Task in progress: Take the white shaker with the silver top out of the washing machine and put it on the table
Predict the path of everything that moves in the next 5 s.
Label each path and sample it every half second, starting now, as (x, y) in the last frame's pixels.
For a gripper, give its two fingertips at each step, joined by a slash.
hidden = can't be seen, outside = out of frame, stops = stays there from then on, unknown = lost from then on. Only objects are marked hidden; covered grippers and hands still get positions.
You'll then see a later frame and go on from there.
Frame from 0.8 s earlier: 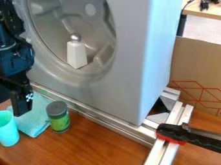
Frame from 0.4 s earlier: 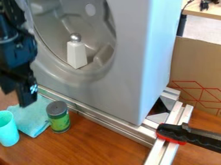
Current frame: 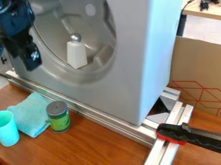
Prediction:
white shaker with silver top: (77, 52) (77, 52) (77, 52) (77, 52) (77, 52) (75, 55) (52, 66) (79, 107) (106, 147) (115, 153) (124, 151)
black robot gripper: (34, 68)/(14, 56) (45, 52)/(28, 43) (56, 52)/(42, 44) (69, 54)/(55, 47) (77, 53)/(61, 46) (78, 55)/(65, 51) (55, 66)/(41, 61) (84, 110)/(69, 101) (112, 154)/(97, 141) (121, 159)/(105, 147) (129, 158)/(114, 146)

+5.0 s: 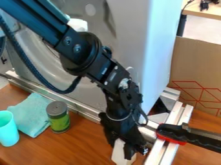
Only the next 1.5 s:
black robot gripper: (129, 158)/(114, 146) (112, 154)/(92, 137) (78, 142)/(54, 122) (48, 124)/(25, 106)

